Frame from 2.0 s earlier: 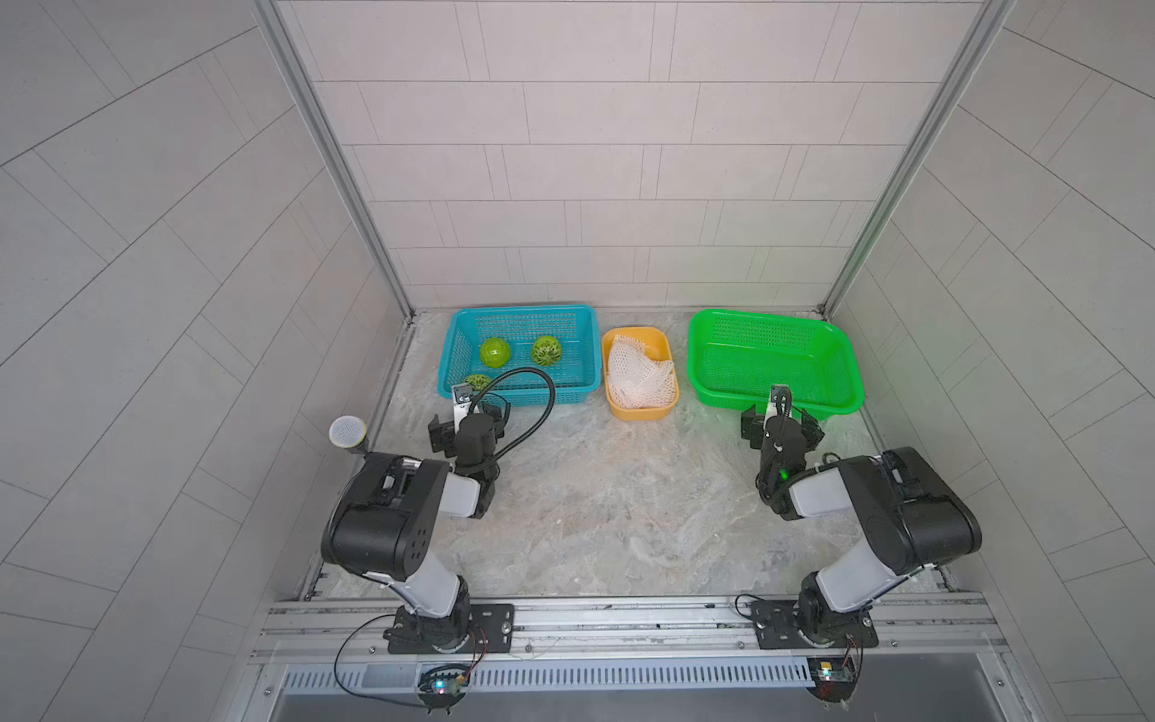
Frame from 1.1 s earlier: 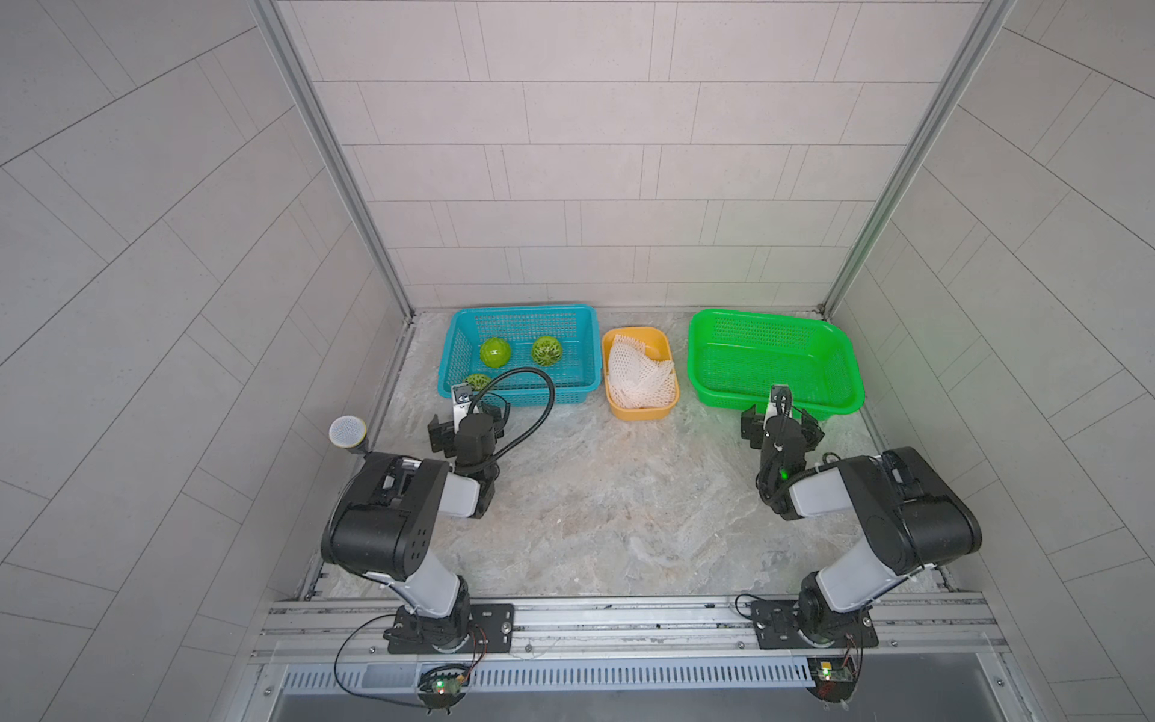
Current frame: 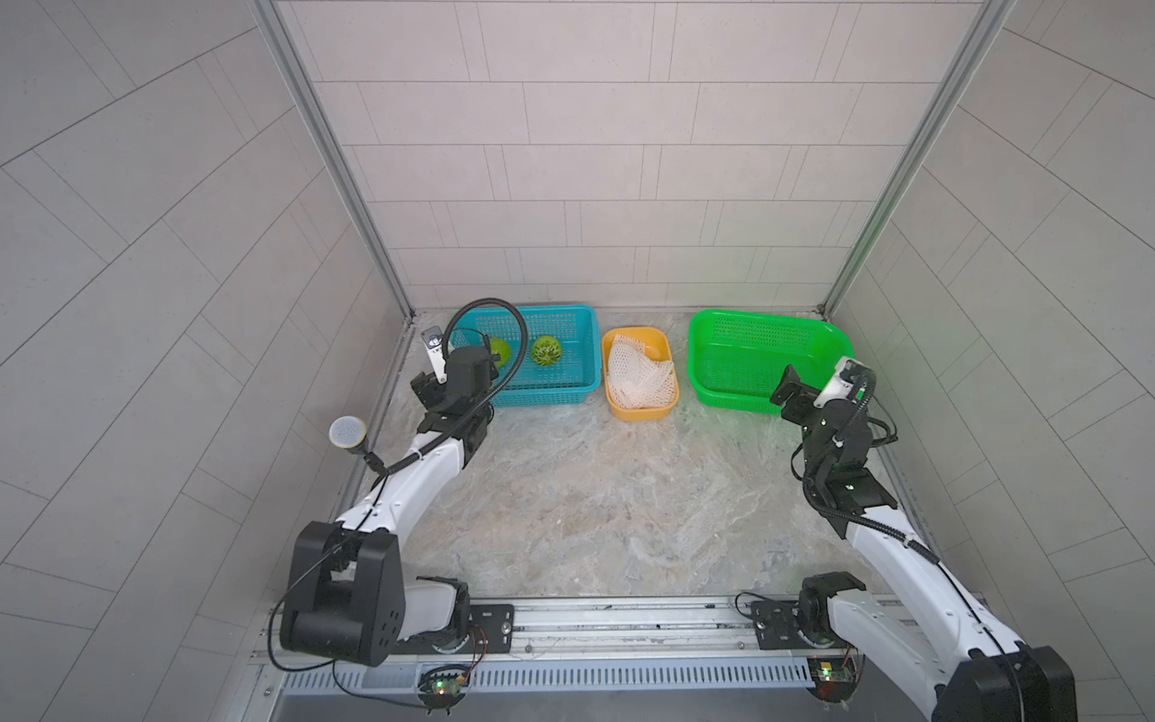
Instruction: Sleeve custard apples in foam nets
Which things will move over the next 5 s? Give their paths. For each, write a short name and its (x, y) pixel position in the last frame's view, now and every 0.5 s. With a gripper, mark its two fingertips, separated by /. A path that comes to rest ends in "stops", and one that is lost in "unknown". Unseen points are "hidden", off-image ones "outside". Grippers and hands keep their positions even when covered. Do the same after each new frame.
green custard apple: (547, 350) (547, 350) hidden hidden hidden hidden hidden (574, 365) (598, 376) (619, 418) (627, 435)
left gripper: (415, 379)/(487, 343) (487, 361)/(538, 361) (531, 359)/(568, 354) (534, 358)/(568, 352) (535, 357)/(568, 351) (537, 353)/(566, 348) (538, 347)/(565, 343) (574, 366)/(575, 355) (601, 377)/(593, 370) (622, 422)/(612, 414) (628, 442)/(618, 431)
right gripper: (789, 366)/(839, 390) (754, 390)/(781, 404) (744, 412)/(756, 435) (741, 415)/(752, 440) (741, 415)/(751, 440) (740, 416)/(749, 442) (736, 417)/(745, 444) (700, 420)/(720, 453) (679, 425)/(667, 456) (656, 409)/(642, 444) (646, 417)/(630, 459)

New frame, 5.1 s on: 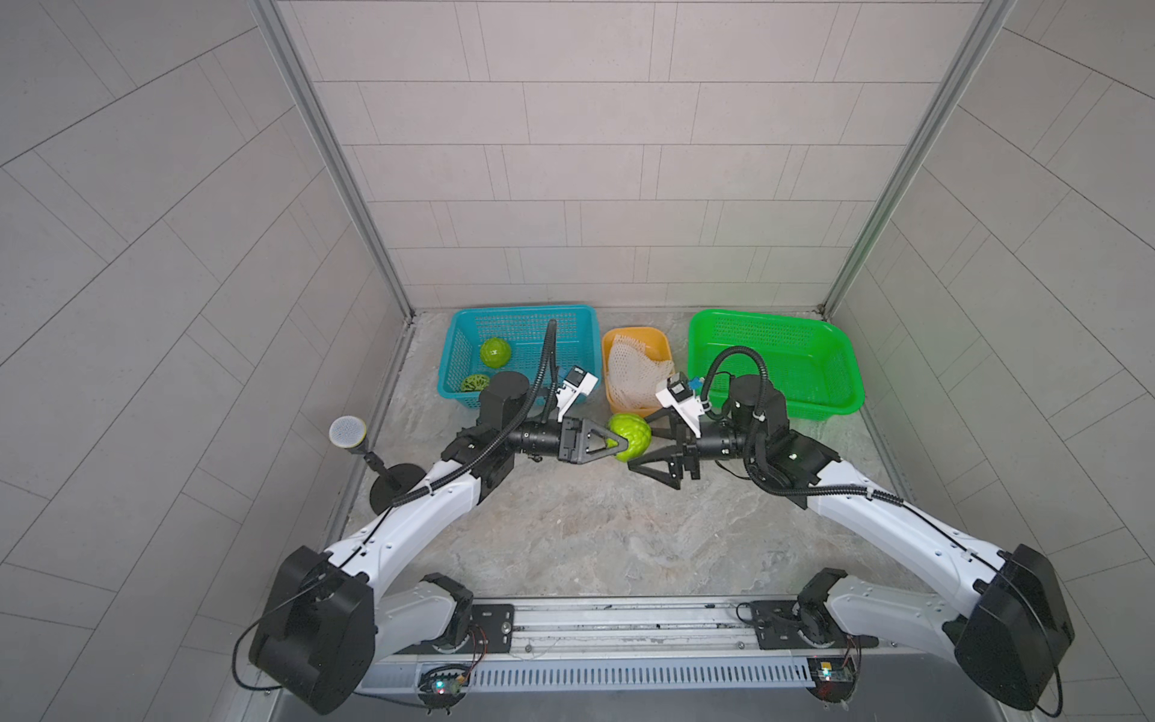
green custard apple: (628, 437) (633, 437) (636, 437) (650, 432) (684, 428) (689, 455) hidden hidden hidden (664, 467) (664, 467)
left gripper: (628, 444)/(619, 433) (631, 446)/(622, 433) (633, 447)/(623, 434) (626, 443)/(615, 431) (599, 427)/(588, 419) (582, 430)/(573, 421) stops
right gripper: (644, 421)/(628, 464) (641, 422)/(622, 467) (642, 424)/(625, 459) (655, 421)/(636, 449) (687, 423)/(665, 439) (691, 451)/(668, 469) (676, 460)/(651, 477) (674, 458)/(643, 479) (677, 455)/(637, 473) (693, 406)/(659, 415) (675, 378)/(647, 385)

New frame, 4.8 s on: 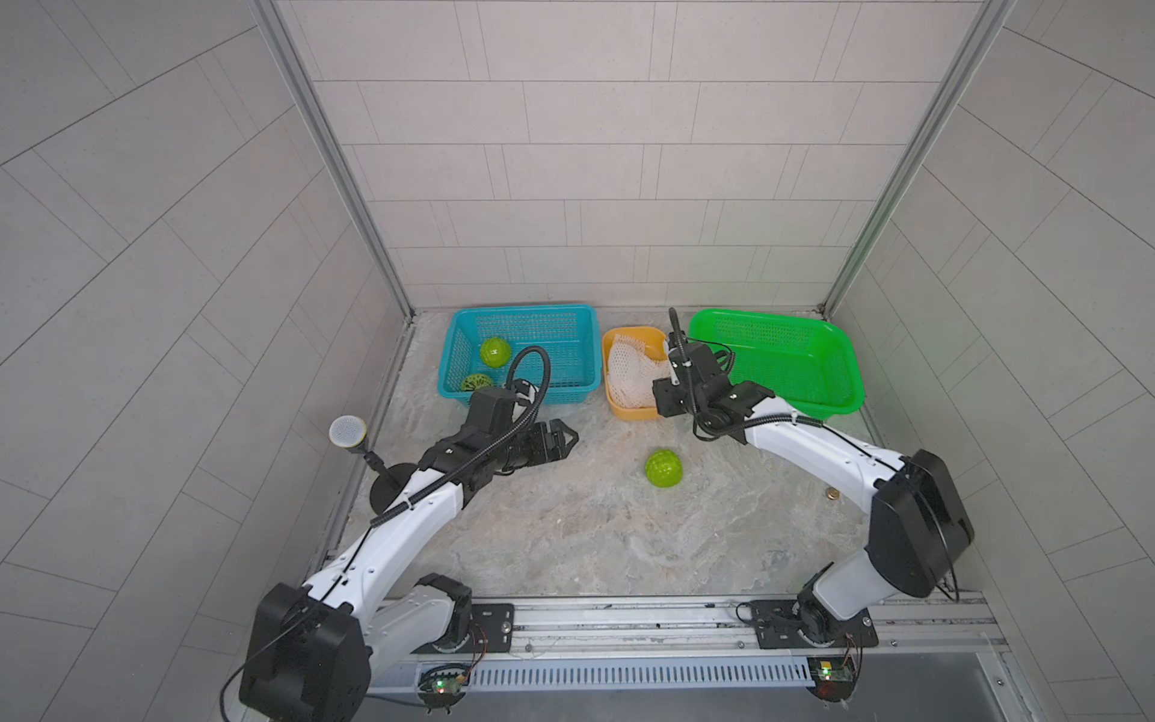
white foam net: (633, 370) (633, 370) (633, 370) (634, 367) (644, 364) (649, 404) (641, 452) (636, 450) (635, 449) (635, 443) (633, 435)
left gripper: (579, 437)/(570, 426) (579, 437)/(570, 426) (579, 437)/(570, 426) (579, 437)/(570, 426) (580, 430)/(571, 421) (590, 417)/(580, 412) (612, 428)/(603, 422) (622, 435)/(613, 430) stops
right gripper: (682, 379)/(653, 386) (661, 377)/(634, 383) (645, 375)/(627, 379) (642, 375)/(632, 376) (659, 370)/(652, 371) (675, 403)/(670, 406) (669, 447)/(663, 451) (663, 445)/(659, 449) (665, 443)/(661, 446) (665, 432)/(661, 440) (672, 420)/(669, 428)

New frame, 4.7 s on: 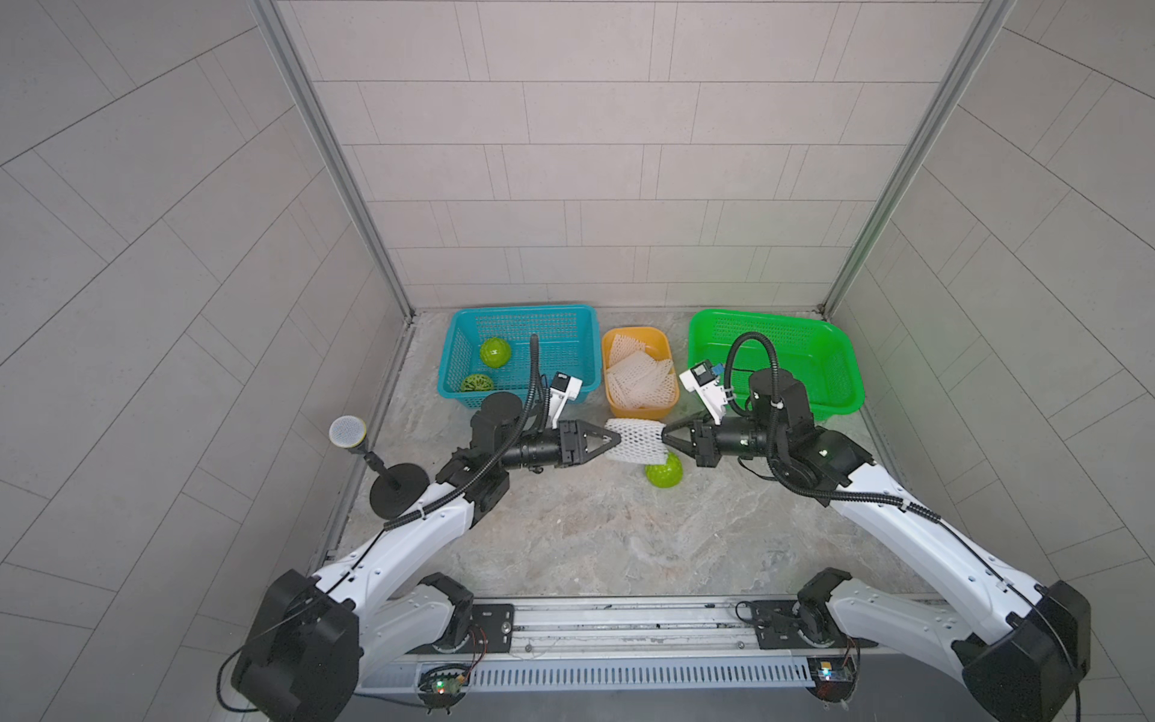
white foam net: (635, 440) (631, 432) (627, 424) (625, 414) (629, 397) (634, 381) stops
left gripper: (623, 437)/(617, 435) (619, 427)/(615, 425) (616, 417)/(612, 416) (615, 407)/(611, 405) (620, 395)/(616, 393) (625, 382)/(622, 380) (628, 373)/(624, 370) (617, 377)/(610, 370) (617, 372)/(612, 370) (614, 381)/(608, 377) (615, 388)/(608, 383)
right gripper: (664, 428)/(661, 437) (676, 416)/(673, 424) (689, 405)/(685, 411) (695, 394)/(691, 400) (680, 386)/(675, 396) (664, 378)/(658, 391) (649, 372)/(642, 387) (635, 375)/(630, 383) (650, 370)/(644, 383) stops

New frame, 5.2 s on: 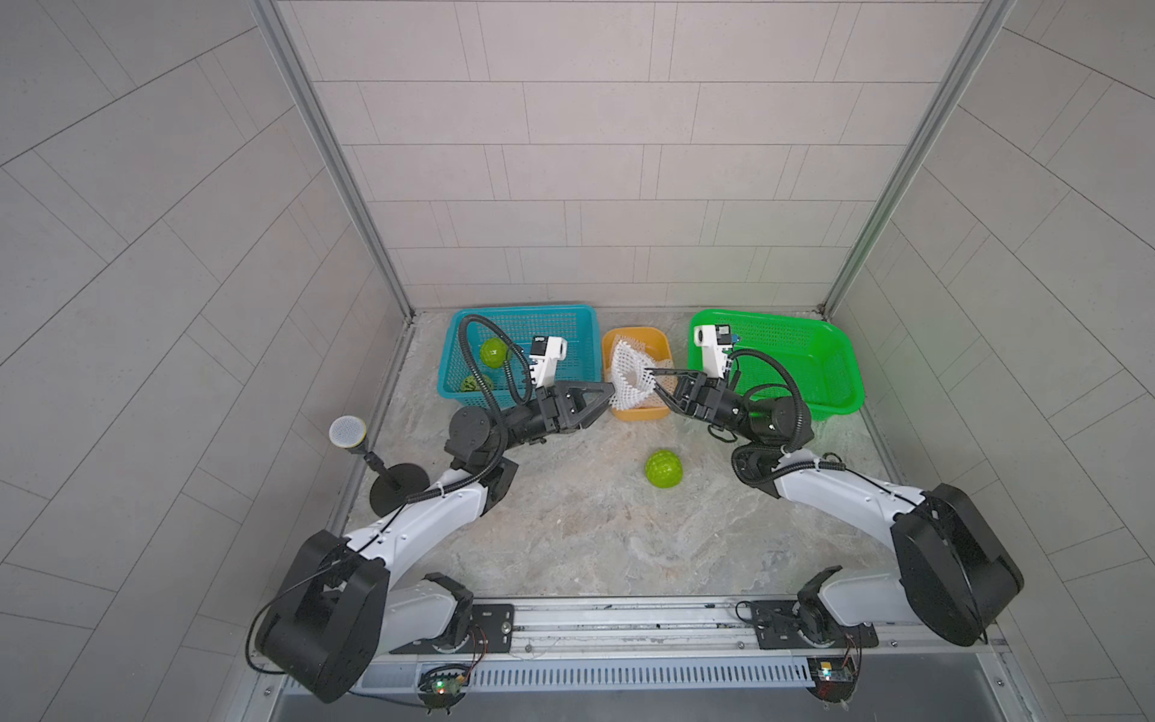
white foam net: (632, 374) (632, 385) (631, 396) (634, 392) (635, 399) (633, 412) (631, 413) (632, 408) (635, 394) stops
right gripper: (646, 368)/(652, 384) (645, 379)/(651, 392) (644, 389)/(649, 398) (653, 383)/(654, 398) (661, 391)/(662, 408) (658, 400)/(661, 413) (654, 400)/(656, 415) (649, 398)/(653, 409) (649, 391)/(652, 399) (656, 390)/(659, 407) (663, 395)/(667, 416)

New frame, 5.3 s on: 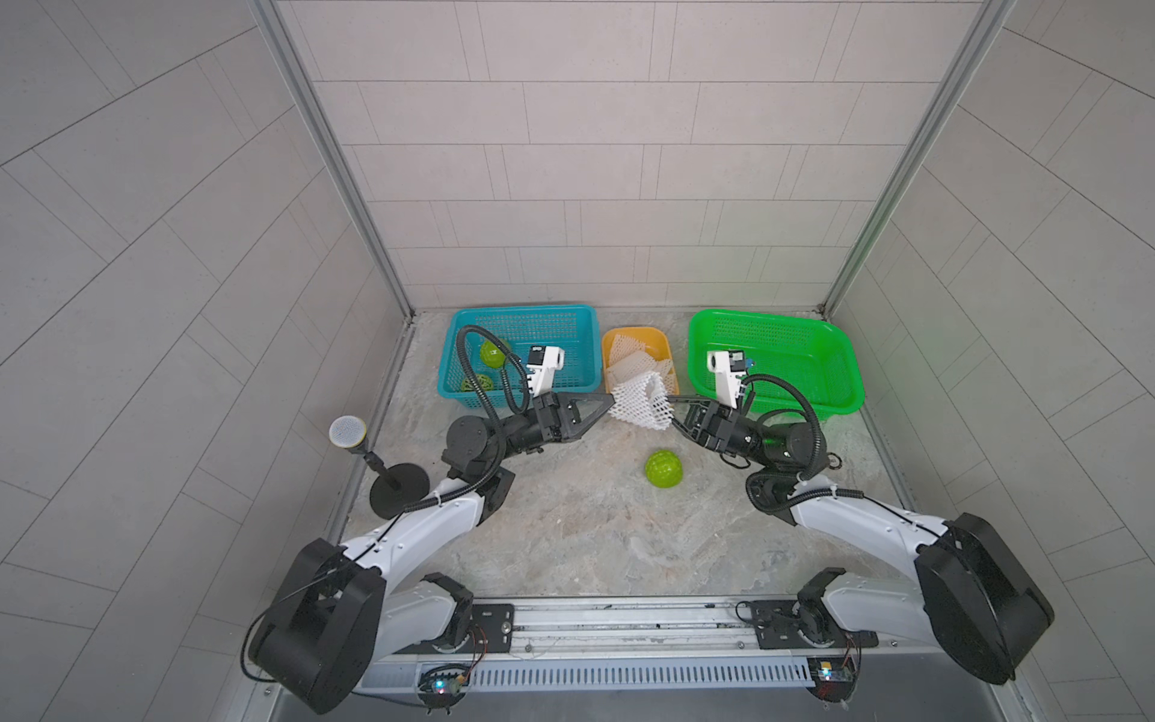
white foam net: (643, 401) (650, 403) (658, 417) (662, 436) (663, 444) (666, 447) (669, 457) (668, 464) stops
left gripper: (615, 399)/(612, 395) (623, 408)/(619, 404) (631, 424)/(627, 420) (639, 441)/(636, 438) (642, 449)/(638, 445) (645, 449)/(641, 445) (647, 459)/(644, 455) (646, 464)/(643, 460) stops
right gripper: (666, 397)/(671, 419) (673, 406)/(673, 413) (680, 424)/(682, 429) (680, 440)/(680, 445) (680, 450)/(680, 453) (685, 452)/(684, 456) (689, 461)/(687, 466) (690, 464)/(688, 470) stops

